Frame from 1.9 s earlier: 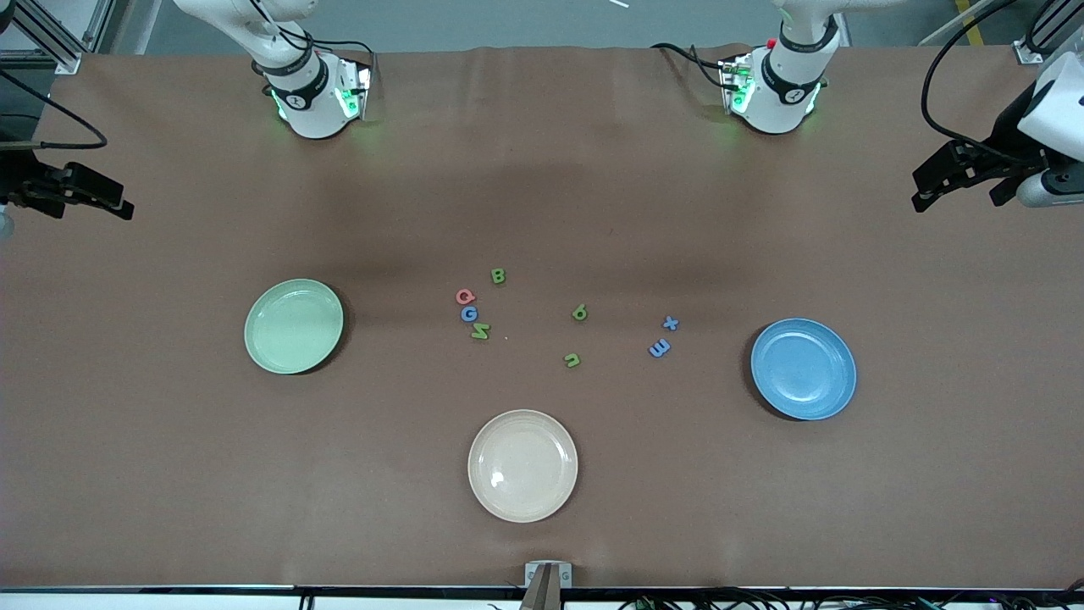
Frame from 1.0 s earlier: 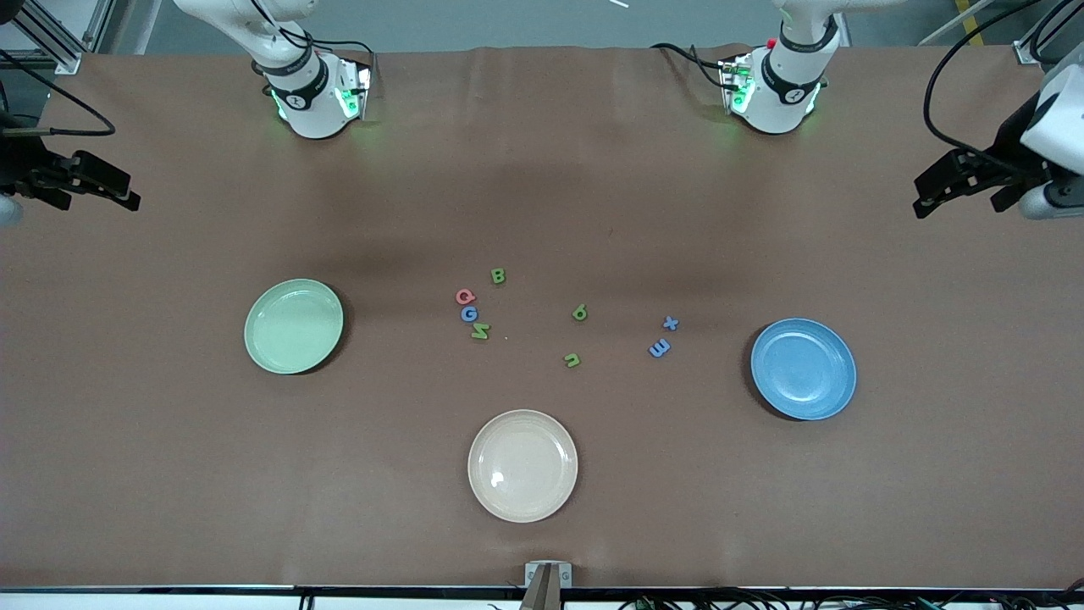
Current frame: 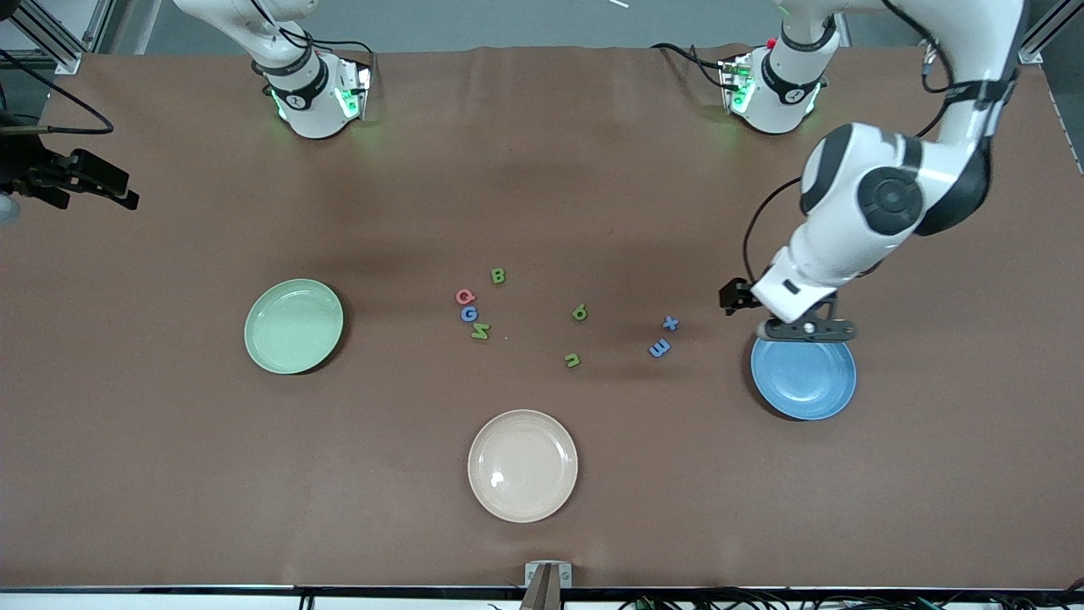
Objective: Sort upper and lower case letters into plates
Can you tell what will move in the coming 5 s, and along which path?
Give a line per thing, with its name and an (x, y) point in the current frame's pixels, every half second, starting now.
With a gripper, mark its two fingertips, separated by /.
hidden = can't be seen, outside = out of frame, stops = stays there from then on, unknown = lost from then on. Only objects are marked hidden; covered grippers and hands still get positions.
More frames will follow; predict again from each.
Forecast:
blue letter x: (671, 324) hidden hidden hidden hidden hidden hidden (808, 351) hidden hidden (799, 354)
robot's left gripper: (729, 312)/(780, 313) (681, 328)/(721, 337) (663, 322)/(695, 334) (660, 320)/(684, 329) (658, 317)/(679, 327) (658, 318)/(673, 324) (697, 330)/(710, 335) (804, 348)/(818, 350) (803, 357)/(833, 356) (729, 367)/(772, 354) (673, 375)/(706, 351)
robot's right gripper: (72, 204)/(135, 204) (69, 202)/(133, 203) (70, 201)/(134, 201) (70, 202)/(133, 202) (70, 203)/(133, 204) (76, 220)/(138, 221) (68, 239)/(130, 241) (192, 266)/(249, 274) (344, 307)/(395, 314) (427, 327)/(472, 333) (448, 328)/(488, 334)

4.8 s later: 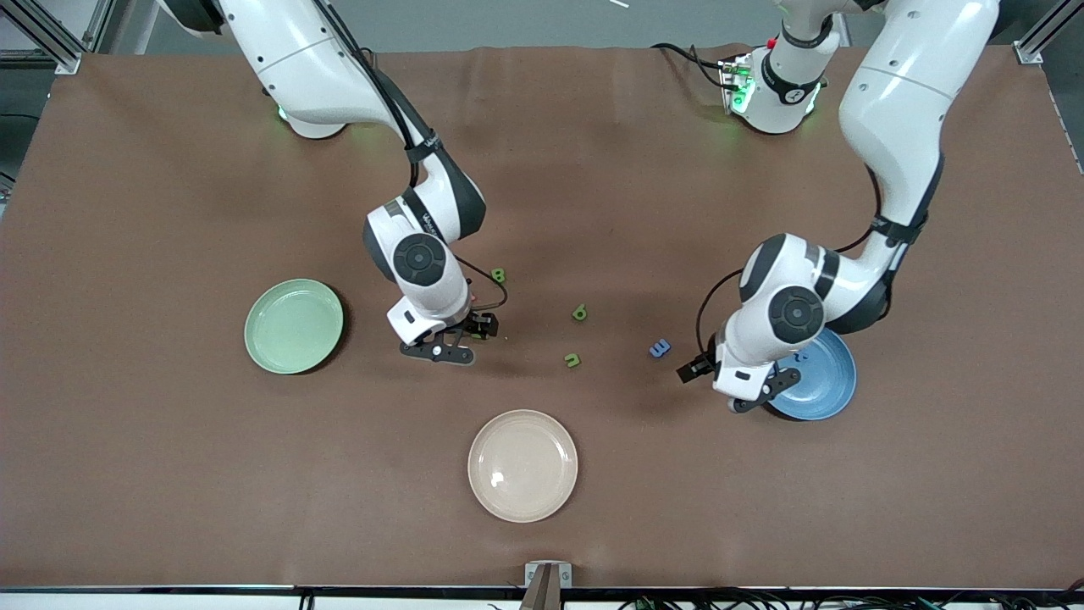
blue letter m: (659, 347) (659, 347) (659, 347) (659, 347) (693, 363) (750, 388) (793, 386) hidden (791, 380) stops
green letter N: (479, 330) (479, 330) (479, 330) (479, 330) hidden hidden hidden hidden (303, 307) hidden hidden
robot's left gripper: (687, 373)/(724, 353) (657, 365)/(684, 339) (656, 359)/(678, 332) (654, 358)/(671, 337) (666, 362)/(677, 349) (746, 398)/(758, 384) (789, 388)/(801, 374) (754, 386)/(784, 358) (642, 352)/(677, 329) (583, 325)/(612, 305) (573, 319)/(598, 301)
robot's right gripper: (443, 329)/(484, 335) (457, 331)/(494, 335) (465, 332)/(494, 335) (467, 331)/(493, 335) (472, 334)/(488, 336) (410, 356)/(427, 358) (318, 359)/(336, 358) (283, 340)/(298, 338) (293, 315)/(308, 313) (289, 308)/(314, 306) (276, 317)/(319, 314)

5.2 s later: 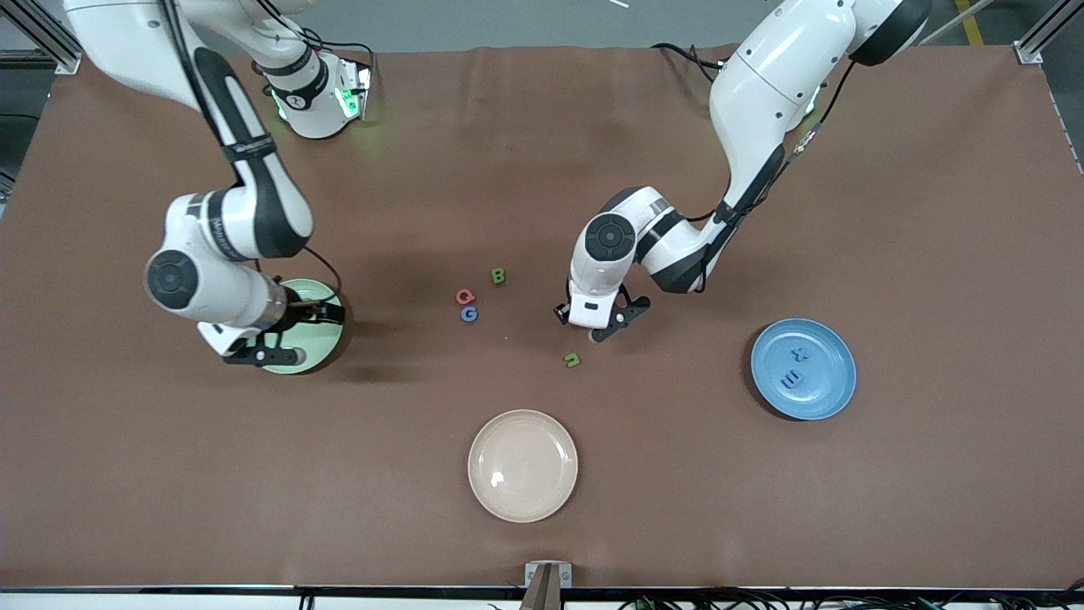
robot's left gripper: (569, 318)/(593, 301) (573, 316)/(589, 305) (583, 332)/(596, 323) (679, 371)/(693, 360) (767, 356)/(780, 345) (770, 352)/(794, 332) (693, 364)/(730, 336) (599, 367)/(635, 346) (569, 369)/(595, 355) (558, 366)/(579, 355) (565, 361)/(576, 355)
robot's right gripper: (294, 320)/(339, 319) (374, 319)/(418, 324) (432, 323)/(473, 327) (453, 312)/(492, 314) (457, 315)/(483, 316) (461, 315)/(476, 316) (397, 330)/(414, 330) (317, 330)/(333, 329) (316, 317)/(332, 316) (303, 317)/(337, 316) (342, 306)/(386, 310)

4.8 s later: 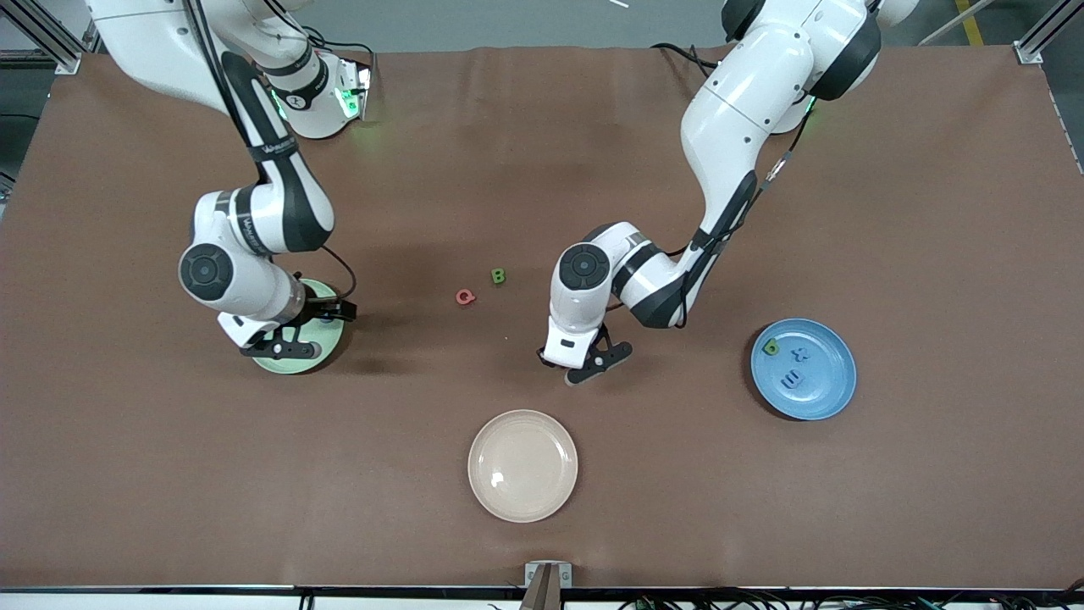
green letter u: (566, 369) hidden hidden hidden hidden hidden hidden (825, 358) stops
robot's left gripper: (560, 363)/(576, 355) (579, 370)/(590, 363) (694, 386)/(706, 380) (790, 363)/(802, 358) (829, 365)/(841, 360) (813, 373)/(851, 357) (817, 371)/(867, 354) (836, 346)/(897, 327) (900, 283)/(975, 270) (932, 218)/(1007, 209) (926, 214)/(999, 206)
robot's right gripper: (304, 316)/(348, 317) (370, 296)/(414, 303) (387, 297)/(430, 307) (422, 298)/(462, 308) (454, 284)/(492, 292) (450, 290)/(485, 296) (457, 296)/(477, 299) (437, 307)/(457, 310) (316, 331)/(337, 330) (258, 329)/(279, 327) (265, 335)/(285, 333)

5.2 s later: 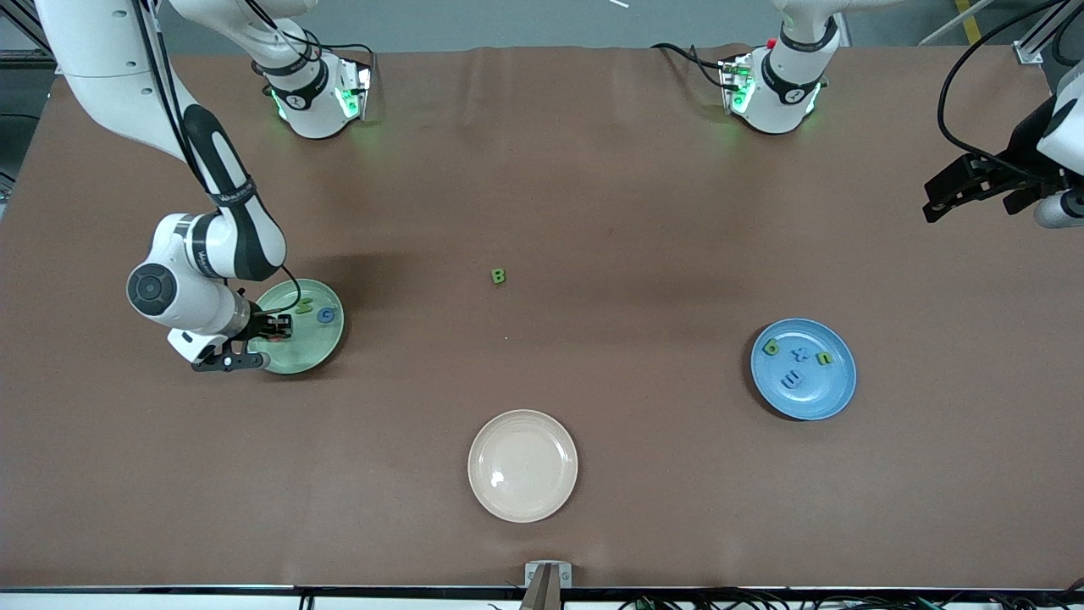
green letter B: (498, 274) (498, 274) (498, 274) (498, 274) hidden hidden hidden hidden (422, 318) (376, 327) (330, 336)
robot's right gripper: (267, 335)/(287, 333) (265, 328)/(305, 327) (358, 306)/(403, 307) (429, 289)/(472, 289) (462, 281)/(503, 278) (477, 273)/(513, 269) (485, 275)/(507, 273) (486, 280)/(498, 279) (404, 321)/(417, 320) (312, 335)/(325, 333) (292, 340)/(305, 338)

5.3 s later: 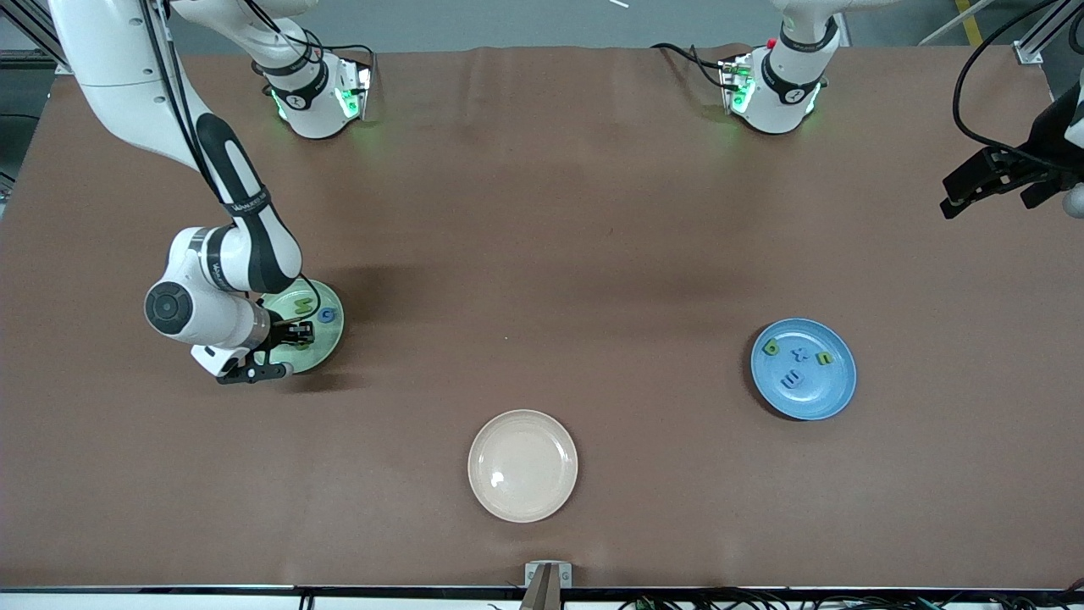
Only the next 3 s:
robot's left gripper: (944, 215)/(1018, 205) (951, 225)/(1025, 215) (952, 226)/(1025, 215) (958, 225)/(1032, 215) stops
robot's right gripper: (293, 341)/(310, 339) (256, 341)/(300, 335) (178, 315)/(230, 310) (93, 303)/(153, 300) (79, 304)/(140, 302) (69, 284)/(131, 282) (57, 249)/(120, 248)

